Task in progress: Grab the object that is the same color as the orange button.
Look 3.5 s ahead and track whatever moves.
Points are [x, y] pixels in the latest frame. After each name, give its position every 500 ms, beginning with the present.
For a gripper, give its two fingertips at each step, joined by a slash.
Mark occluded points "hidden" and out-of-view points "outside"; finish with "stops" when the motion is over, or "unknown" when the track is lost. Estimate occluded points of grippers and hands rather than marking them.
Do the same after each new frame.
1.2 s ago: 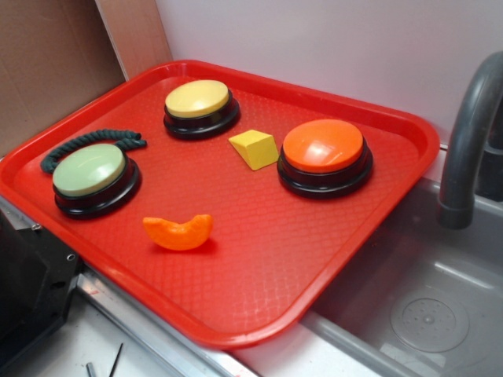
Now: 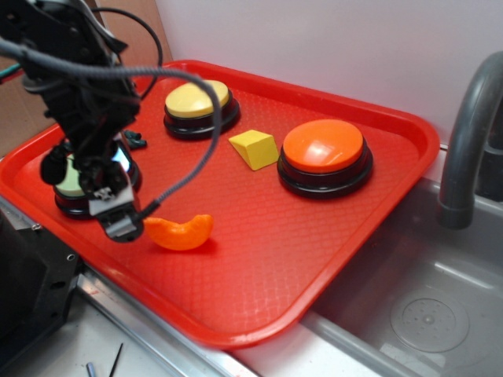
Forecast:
orange toy fruit slice: [178, 234] [178, 234] [178, 234] [181, 235] [183, 236] [176, 224] [134, 156] [92, 88]
robot's right gripper: [131, 176]/[140, 224] [190, 200]/[191, 255] [227, 217]/[222, 273] [215, 227]/[211, 284] [211, 231]/[207, 286] [224, 241]/[222, 272] [196, 213]/[199, 239] [149, 95]/[171, 120]

